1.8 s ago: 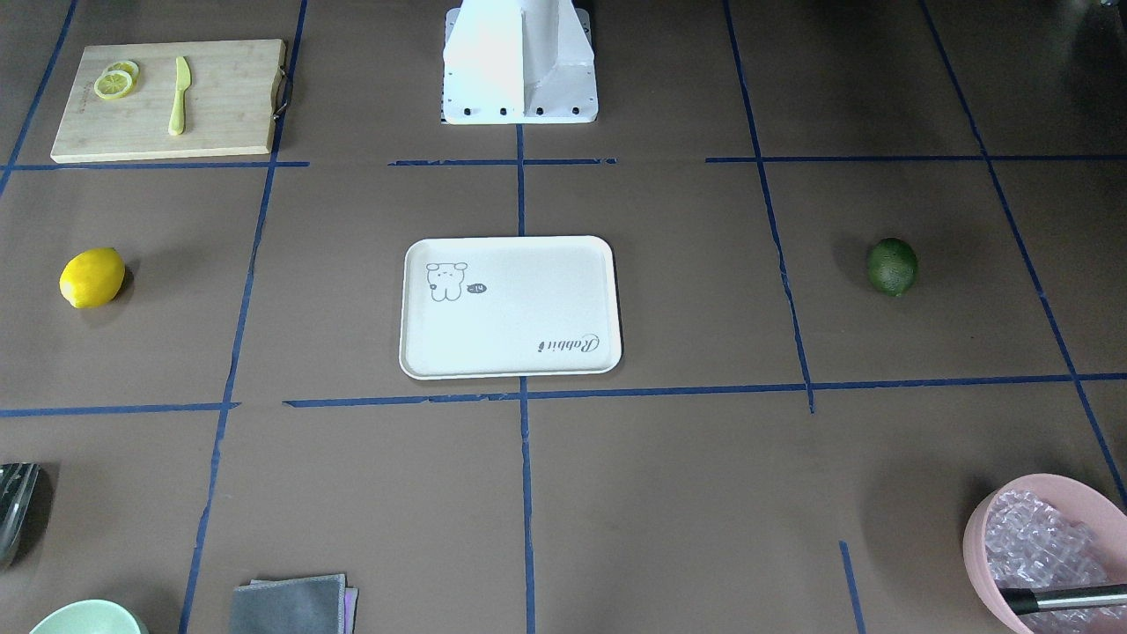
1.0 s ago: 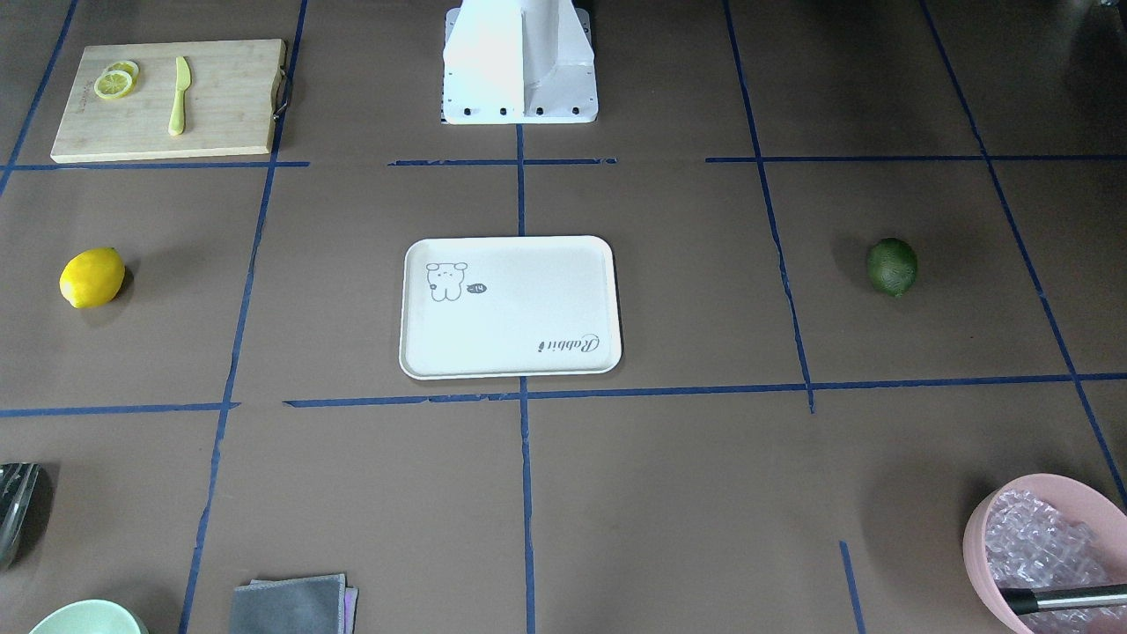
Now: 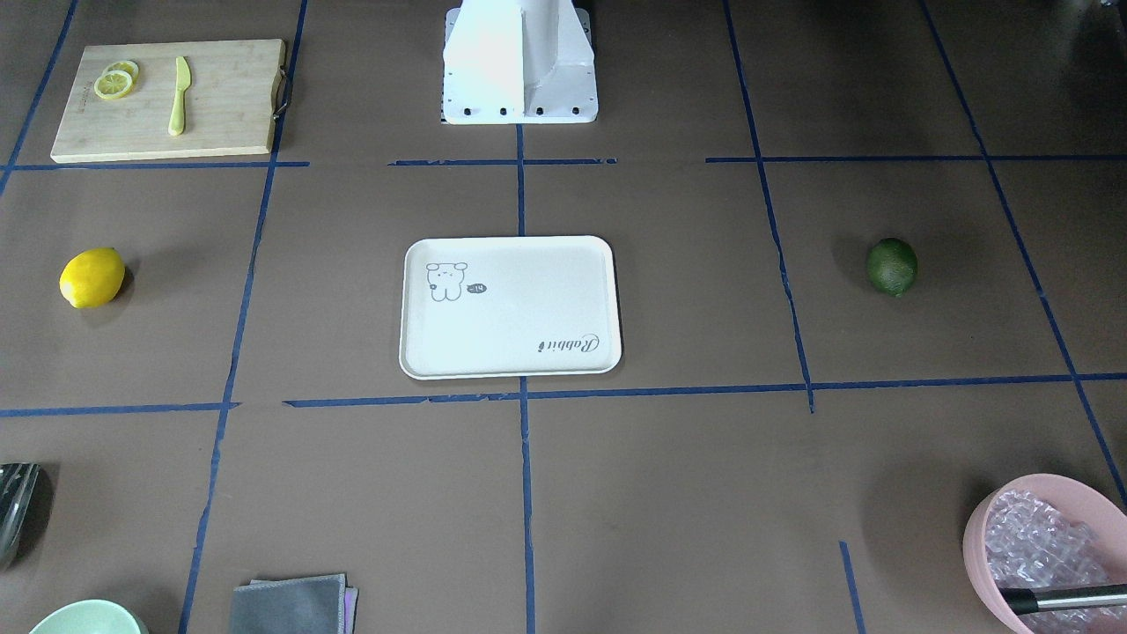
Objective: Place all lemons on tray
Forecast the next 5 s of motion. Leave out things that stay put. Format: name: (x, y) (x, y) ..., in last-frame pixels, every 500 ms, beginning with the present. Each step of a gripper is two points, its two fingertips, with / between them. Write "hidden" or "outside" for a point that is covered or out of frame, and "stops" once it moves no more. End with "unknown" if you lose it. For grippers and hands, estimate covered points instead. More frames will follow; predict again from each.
yellow lemon: (93, 278) (93, 278) (93, 278) (93, 278) (93, 278) (93, 278) (93, 278) (97, 281) (102, 285) (166, 288) (314, 289)
robot's right gripper: outside outside outside (7, 252)/outside (67, 260)/(7, 254) (101, 273)/(41, 265) (116, 281)/(56, 272) (124, 285)/(64, 276) (134, 288)/(92, 282) (286, 292)/(244, 289) (427, 285)/(384, 285)

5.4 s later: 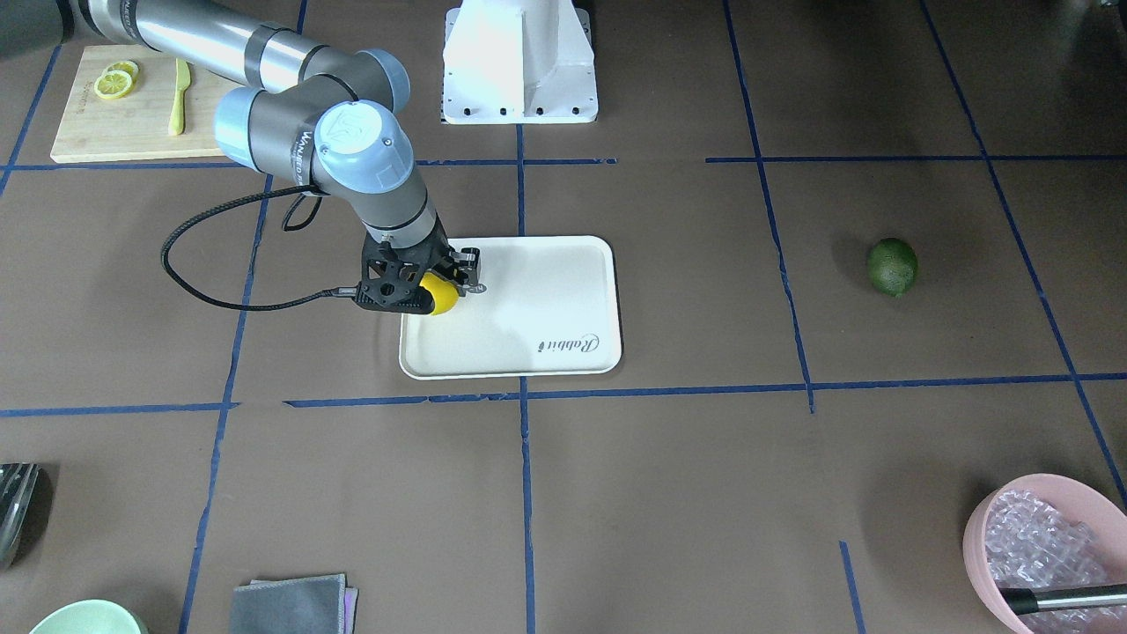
robot's left gripper: outside outside outside outside outside/(1124, 192) (1087, 222)/(1032, 214) (972, 244)/(919, 231) (929, 253)/(876, 242) (918, 269)/(865, 258) (912, 272)/(860, 261) (906, 271)/(857, 260)
robot's right gripper: (459, 291)/(417, 287) (472, 294)/(430, 290) (474, 296)/(428, 291) (482, 288)/(422, 284) (428, 254)/(363, 250) (297, 245)/(229, 244) (251, 251)/(182, 251) stops

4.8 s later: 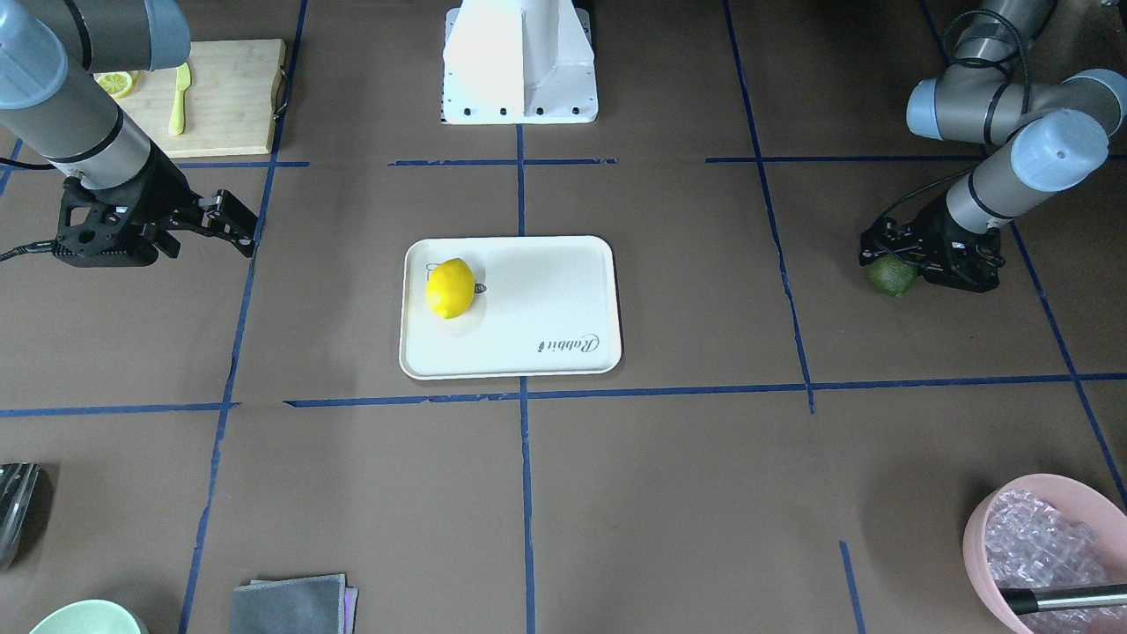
dark green lemon: (893, 266) (871, 275) (805, 283) (652, 288) (560, 291) hidden hidden hidden (563, 287) stops
robot's left gripper: (908, 271)/(857, 260) (884, 275)/(848, 267) (765, 280)/(728, 275) (606, 270)/(565, 267) (578, 294)/(536, 291) (582, 291)/(541, 289) (579, 287)/(538, 284) (589, 284)/(530, 280) (679, 267)/(616, 262) (875, 255)/(808, 240) (1122, 259)/(1052, 241)
robot's right gripper: (250, 251)/(180, 252) (250, 250)/(181, 251) (247, 250)/(178, 250) (240, 250)/(171, 250) (236, 250)/(167, 250) (236, 249)/(166, 249) (234, 249)/(165, 249) (232, 249)/(162, 249) (175, 244)/(103, 247) (46, 240)/outside outside

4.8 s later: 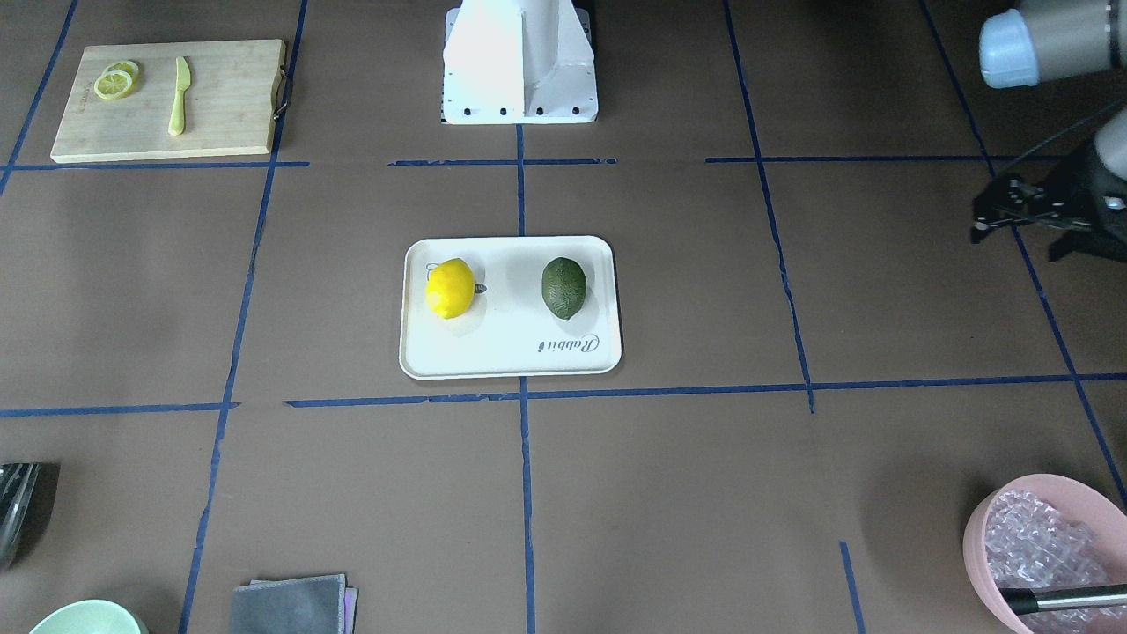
robot's left gripper: (1044, 257)/(974, 239) outside outside outside outside outside stops

